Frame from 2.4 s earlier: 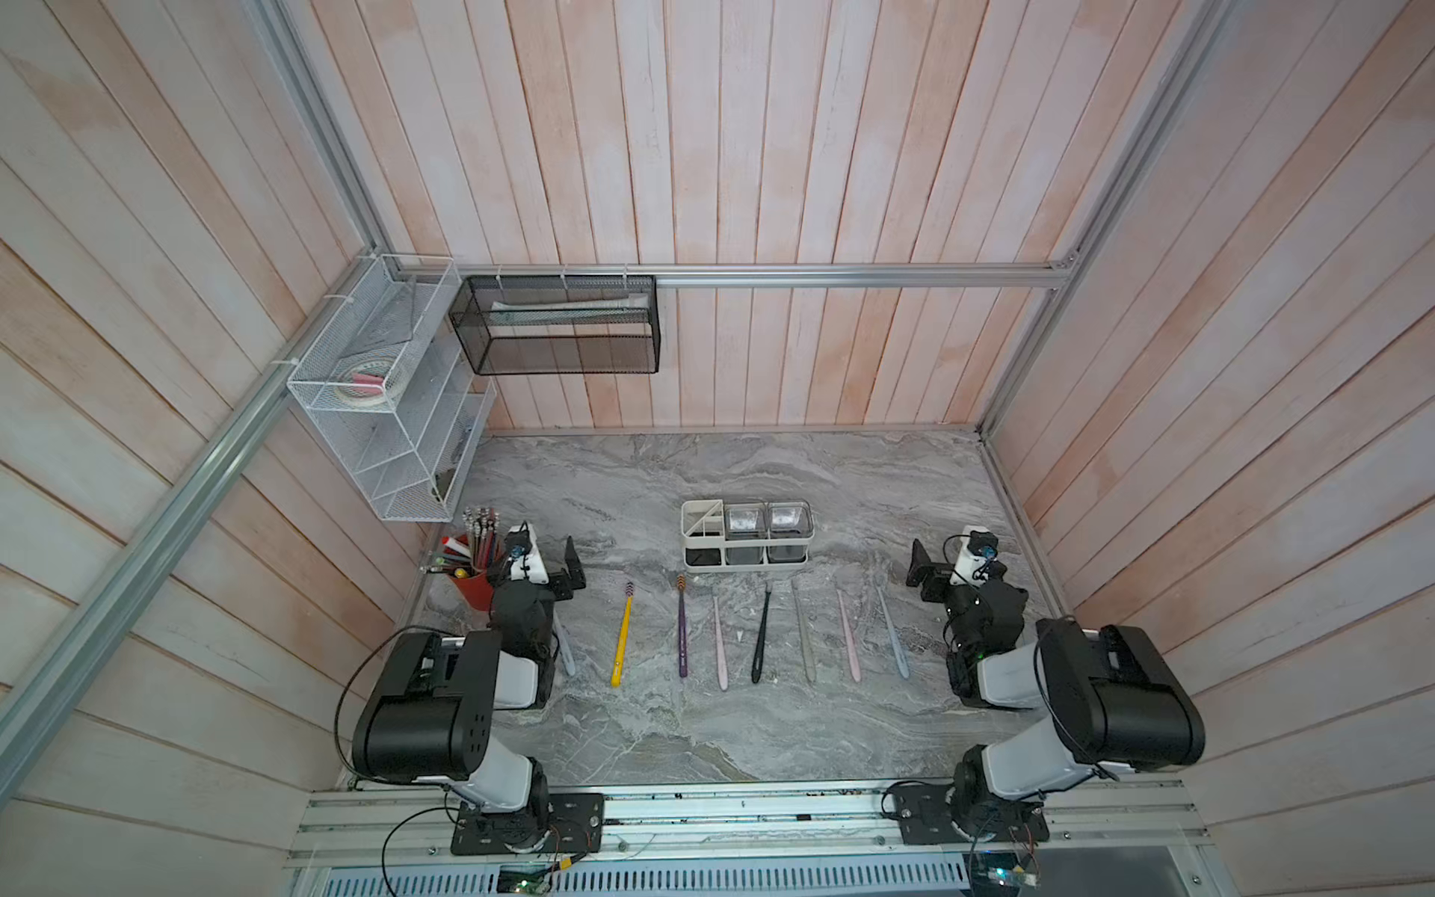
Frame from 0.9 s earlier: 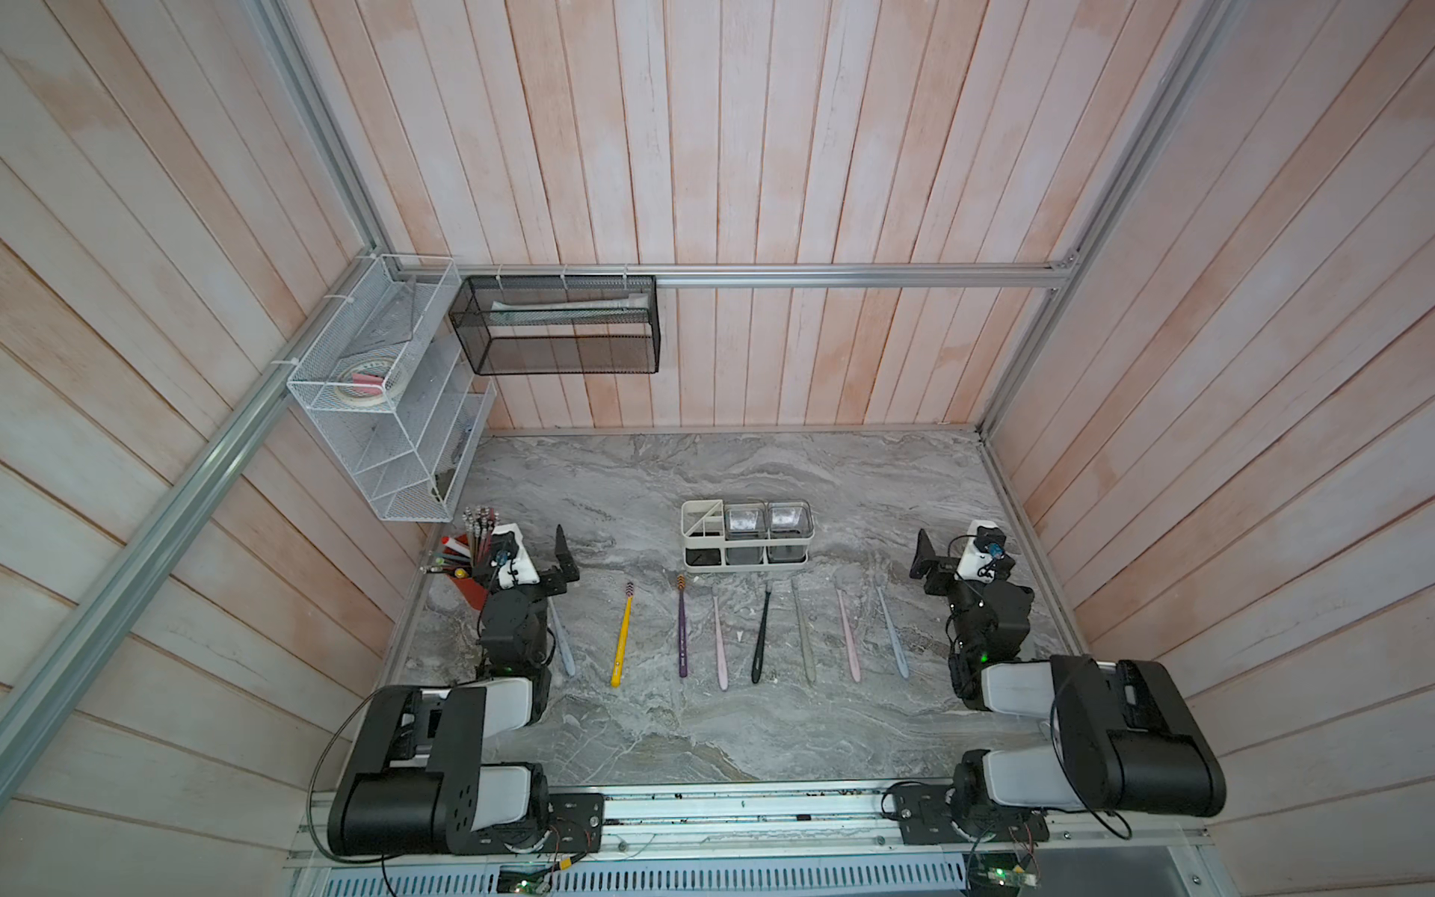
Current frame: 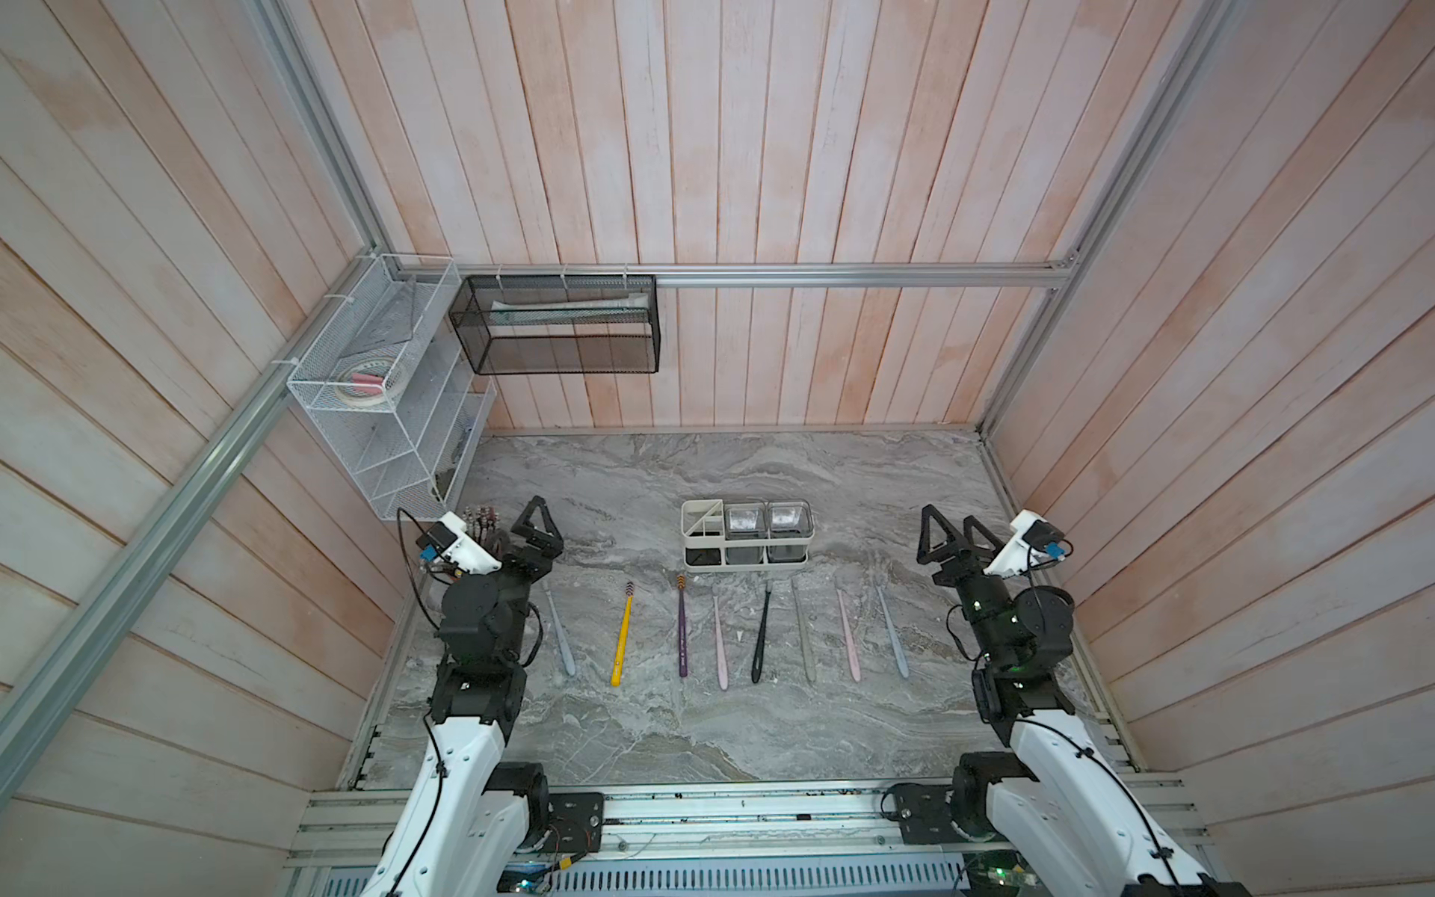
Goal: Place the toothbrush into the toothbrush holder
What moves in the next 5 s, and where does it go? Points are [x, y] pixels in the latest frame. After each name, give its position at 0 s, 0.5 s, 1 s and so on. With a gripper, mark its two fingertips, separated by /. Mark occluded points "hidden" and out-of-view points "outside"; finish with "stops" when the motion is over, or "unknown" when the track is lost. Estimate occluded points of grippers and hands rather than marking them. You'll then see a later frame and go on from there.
grey-blue toothbrush: [561, 637] [561, 637] [561, 637] [561, 637] [561, 637] [561, 637] [562, 637] [562, 637] [567, 636] [577, 631] [594, 620]
robot's left gripper: [504, 529]/[541, 500] [529, 563]/[570, 525] [525, 601]/[571, 561] [532, 623]/[575, 590] [531, 613]/[566, 587] [537, 621]/[567, 600] [545, 626]/[568, 610] [550, 624]/[561, 616] [552, 622]/[555, 620] [558, 623]/[560, 621] [567, 590]/[569, 589]
robot's right gripper: [927, 508]/[966, 519] [901, 521]/[940, 529] [878, 528]/[921, 530] [868, 533]/[912, 531] [863, 536]/[907, 531] [859, 535]/[904, 529] [858, 537]/[902, 532] [857, 536]/[903, 531] [858, 534]/[903, 529] [849, 538]/[895, 532] [801, 559]/[841, 545]

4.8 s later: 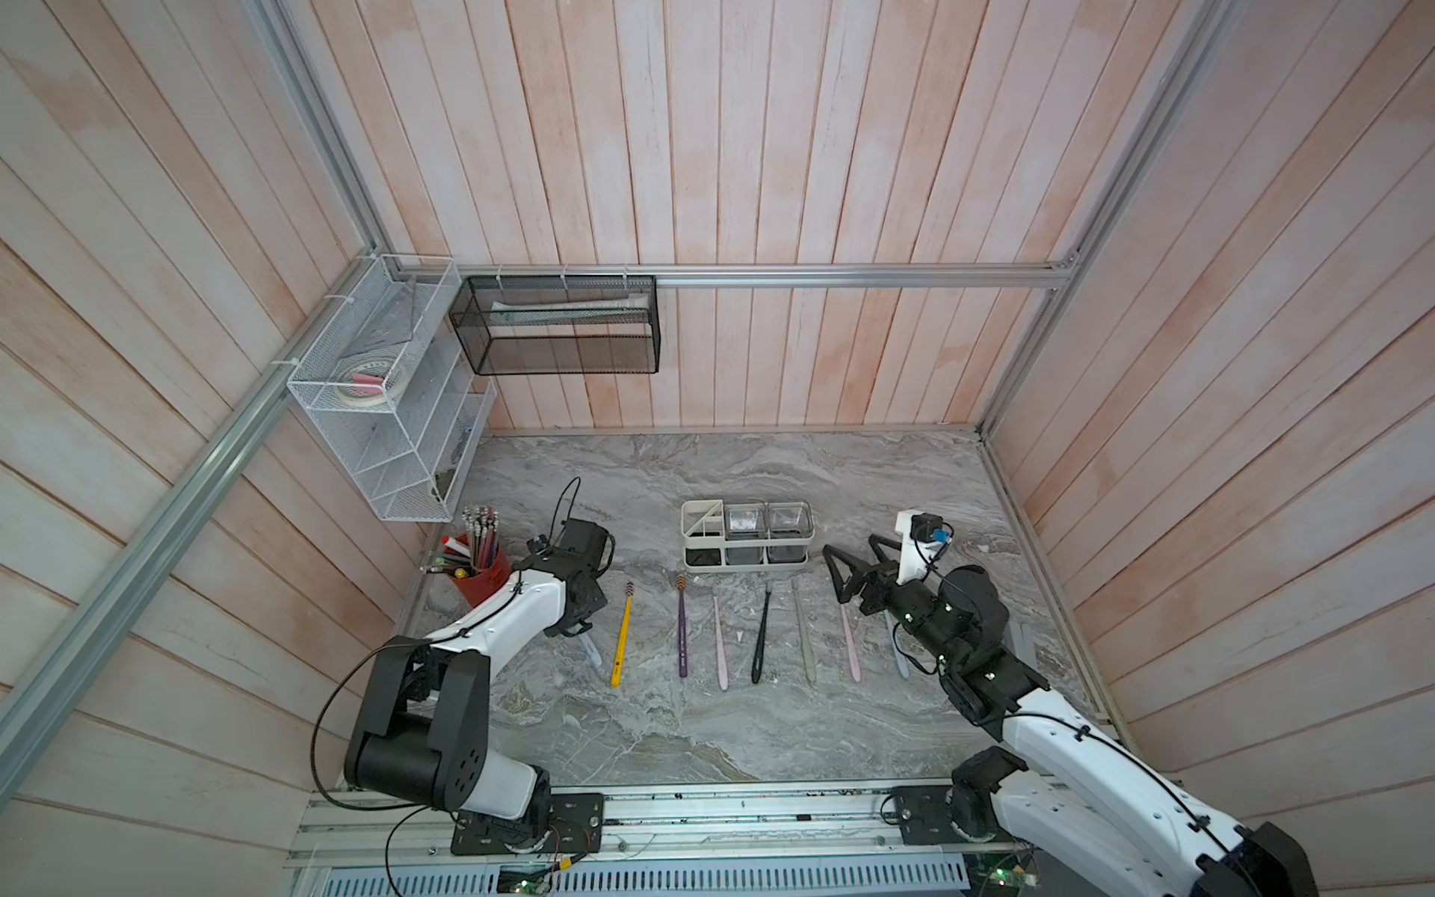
grey-blue toothbrush: [583, 628] [610, 608] [664, 603] [686, 607] [709, 611] [719, 612] [718, 611] [716, 598] [712, 583] stops
robot's left gripper: [568, 611]/[570, 609] [590, 573]/[593, 572] [659, 556]/[662, 556] [696, 561]/[699, 561] [712, 569]/[715, 569] [713, 570]/[716, 570] [709, 569]/[716, 568] [671, 548]/[731, 543] [662, 551]/[711, 541] [678, 548]/[706, 542] [687, 549]/[700, 546]
robot's right gripper: [825, 549]/[868, 539] [767, 582]/[795, 567] [732, 608]/[749, 596] [707, 621]/[721, 609] [706, 614]/[717, 604] [706, 613]/[712, 608] [706, 611]/[708, 609] [710, 610]/[712, 608] [707, 621]/[709, 619] stops

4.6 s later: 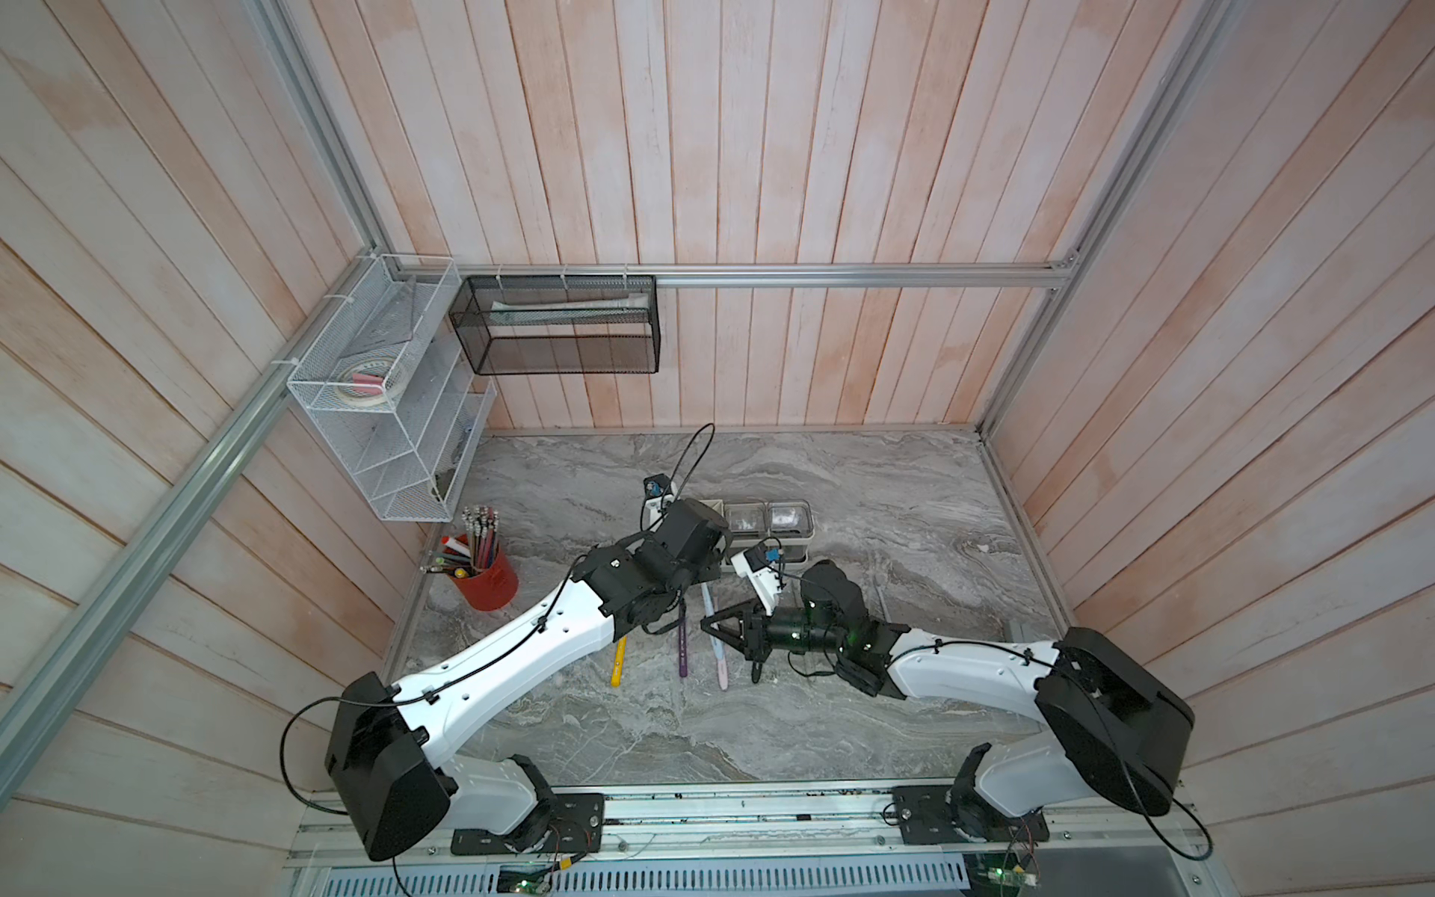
robot's left gripper: [682, 548]/[703, 543] [689, 549]/[699, 547] [691, 550]/[696, 549] [690, 545]/[695, 543] [680, 500]/[686, 499] [695, 434]/[701, 434] [684, 428]/[689, 428] [689, 425]/[694, 424] [688, 442]/[693, 442] [693, 448]/[698, 448] [699, 463]/[704, 463]
robot's right gripper: [702, 626]/[704, 623] [698, 627]/[700, 624] [698, 628]/[701, 626] [695, 631]/[710, 618] [743, 604]/[770, 577] [784, 623]/[811, 589] [792, 632]/[819, 597] [789, 636]/[816, 601] [788, 638]/[814, 603] stops

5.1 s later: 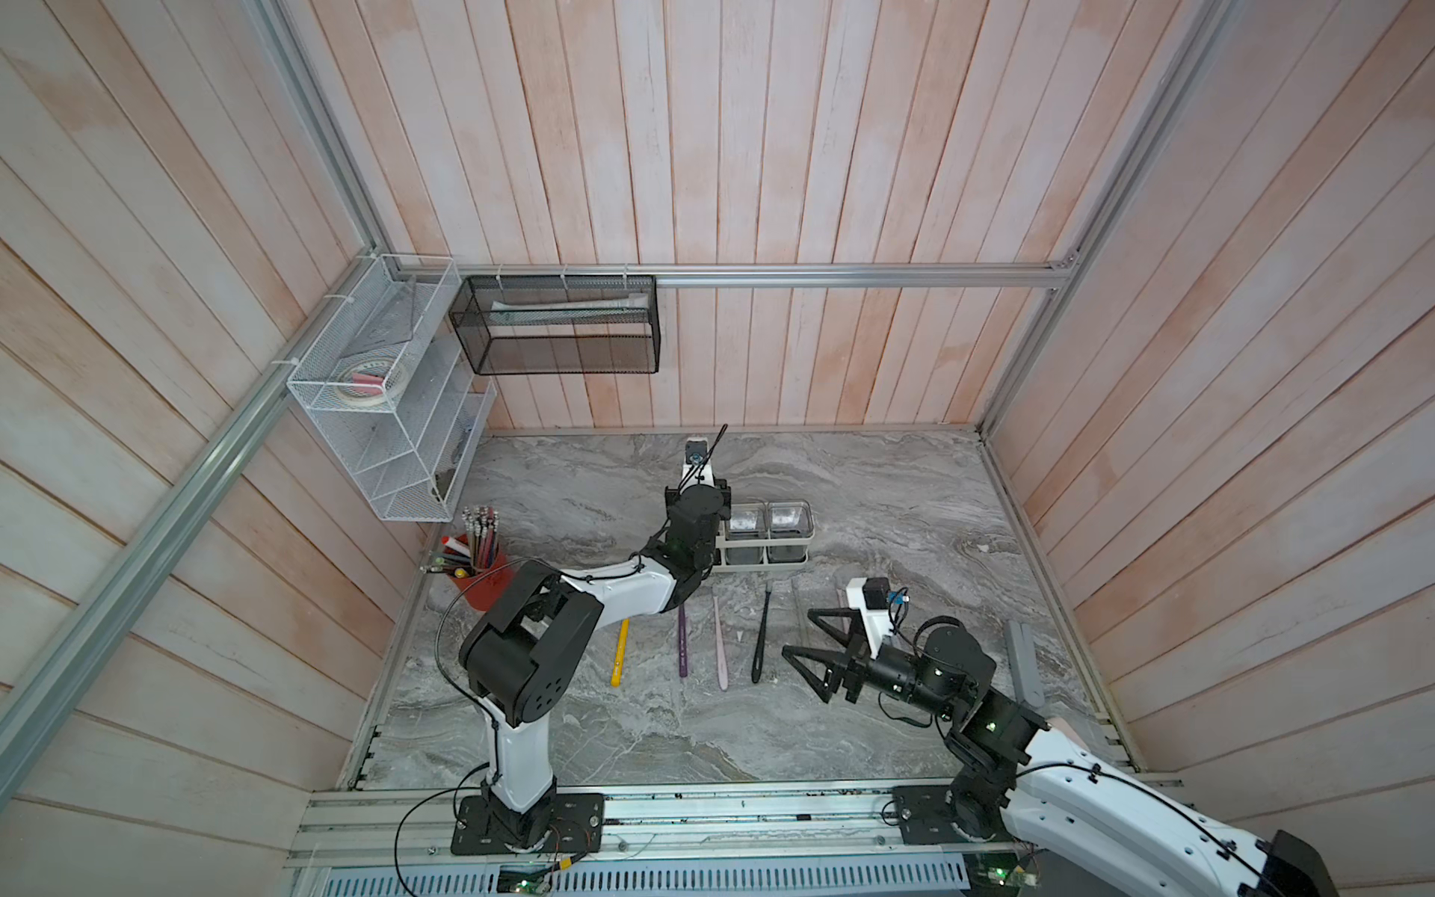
robot's left gripper: [699, 465]/[704, 465] [697, 470]/[702, 470] [694, 474]/[704, 475] [685, 474]/[711, 475] [679, 472]/[717, 473] [676, 448]/[733, 451] [630, 460]/[691, 451] [579, 558]/[636, 537] [556, 600]/[612, 573] [551, 607]/[606, 578] [538, 609]/[593, 578]
robot's right gripper: [784, 650]/[808, 615] [782, 654]/[805, 620] [781, 655]/[803, 620] [781, 655]/[803, 620] [781, 655]/[803, 620] [777, 650]/[801, 619] [757, 628]/[790, 611] [712, 609]/[751, 600] [705, 613]/[741, 604] [699, 615]/[731, 606] [669, 610]/[700, 599]

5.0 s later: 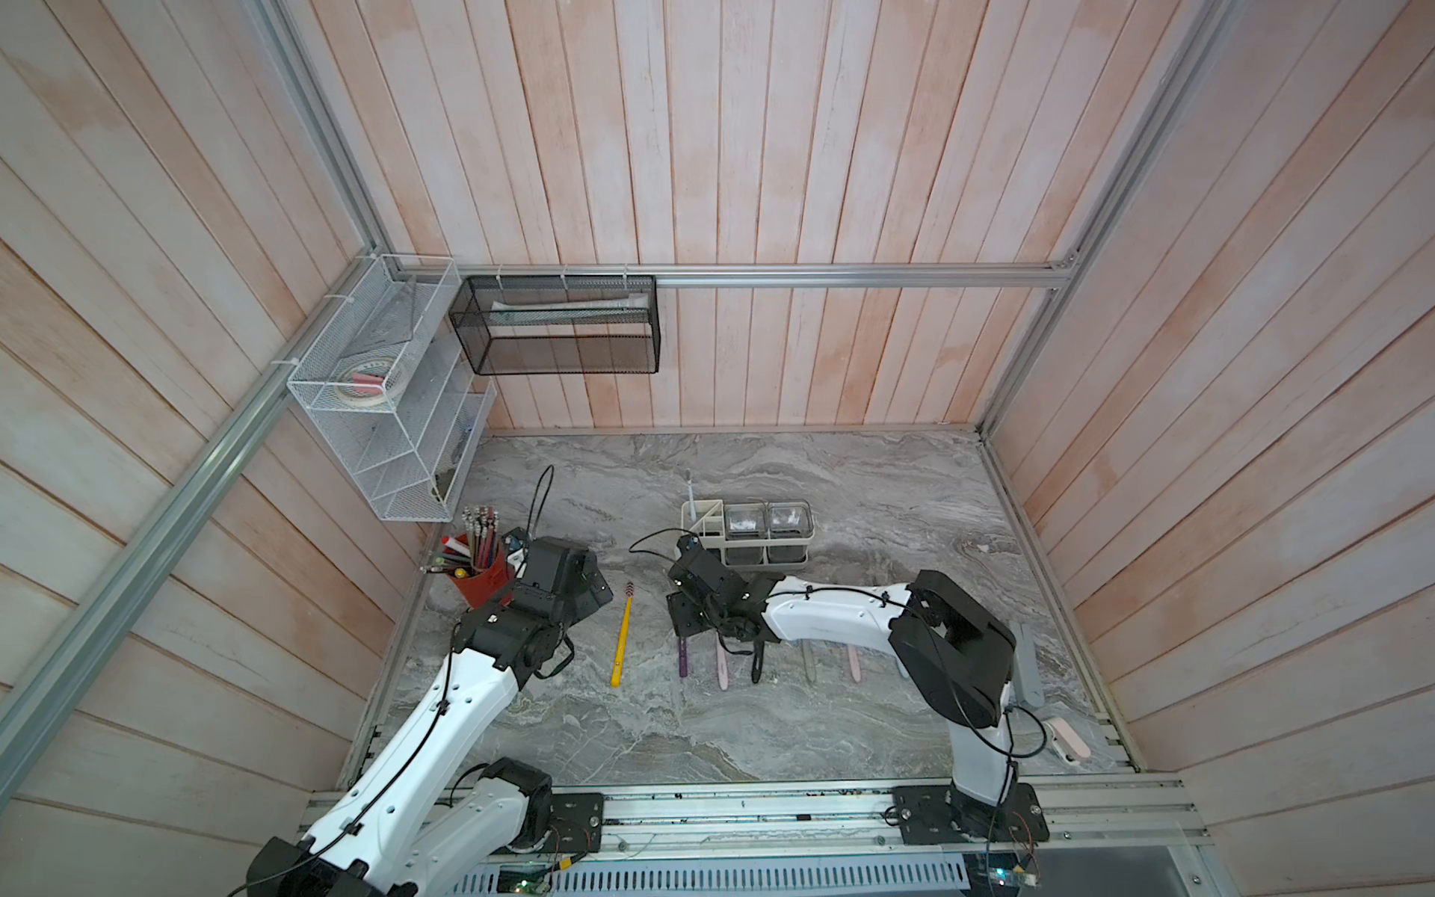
robot's left gripper: [538, 609]/[593, 578] [535, 610]/[589, 577] [534, 610]/[588, 577] [534, 609]/[588, 577] [533, 609]/[587, 576] [547, 611]/[601, 580] [575, 614]/[620, 575] [603, 621]/[635, 580] [610, 624]/[638, 591] stops
robot's right gripper: [669, 610]/[700, 599] [666, 612]/[695, 601] [669, 608]/[691, 600] [674, 607]/[684, 604] [675, 608]/[680, 606] [668, 593]/[674, 591] [671, 603]/[675, 601] [659, 615]/[663, 613] [646, 633]/[650, 630] stops

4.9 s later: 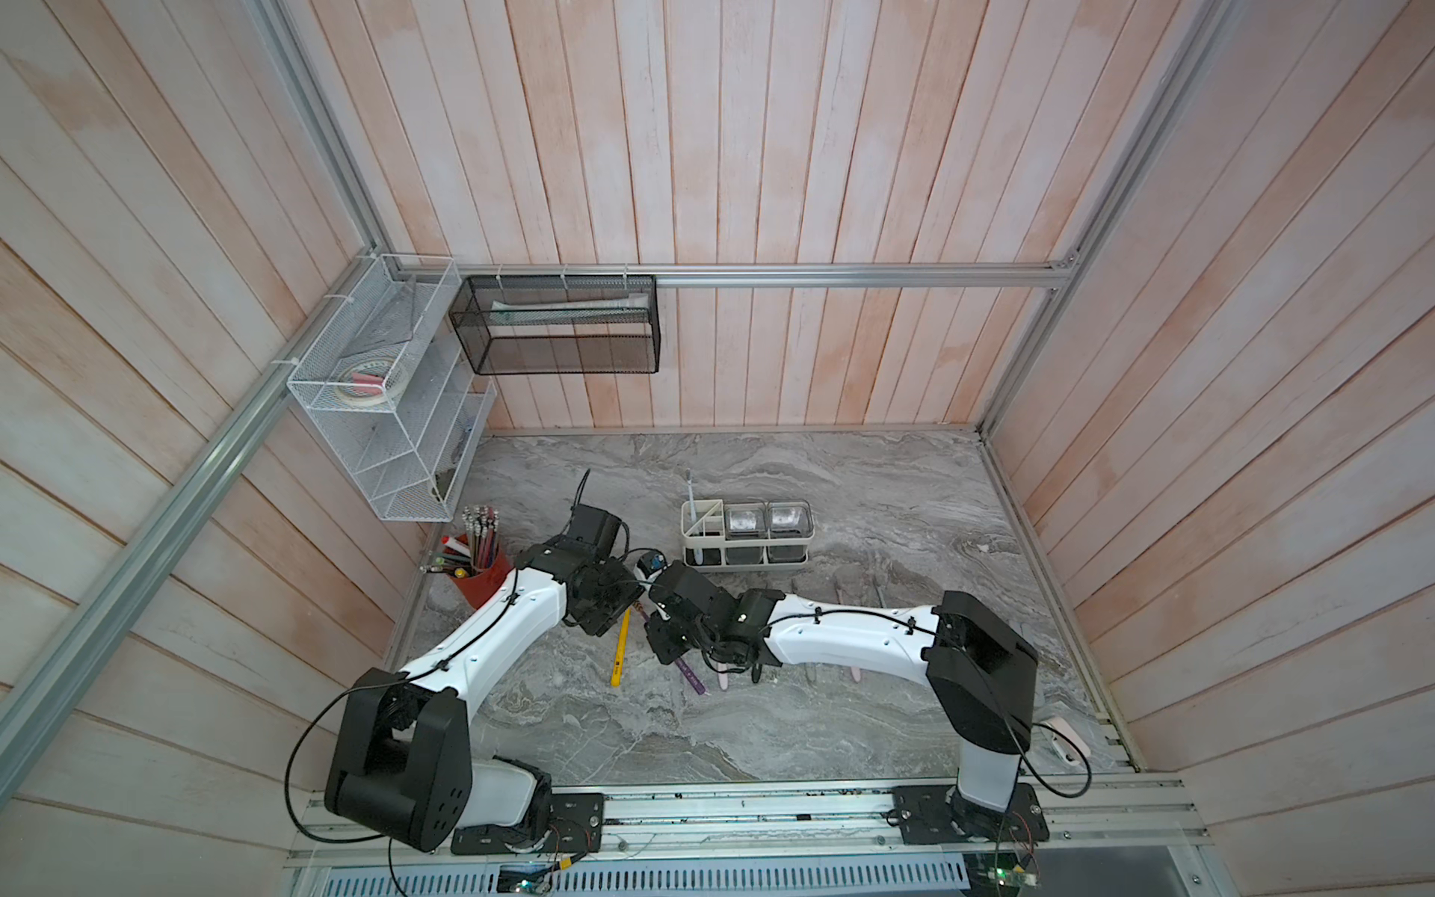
purple toothbrush: [668, 646] [654, 671] [646, 687] [646, 688] hidden hidden hidden [652, 664] [640, 658] hidden hidden
yellow toothbrush: [623, 635] [623, 635] [623, 635] [623, 635] [622, 635] [620, 635] [610, 635] [592, 635] stops
robot's left gripper: [616, 618]/[638, 595] [615, 612]/[635, 593] [583, 609]/[614, 581] [529, 617]/[561, 582] [528, 619]/[561, 583] [528, 619]/[561, 584] [530, 619]/[563, 584] [547, 620]/[579, 585] [586, 603]/[618, 571] [595, 606]/[626, 578] [608, 604]/[628, 586]
robot's right gripper: [648, 627]/[653, 624] [650, 621]/[652, 620] [645, 655]/[668, 638] [640, 696]/[664, 679] [646, 701]/[670, 686] [647, 713]/[668, 699] [650, 706]/[658, 701] [670, 686]/[677, 682] [641, 675]/[648, 669] [644, 668]/[652, 662] [644, 661]/[652, 655]

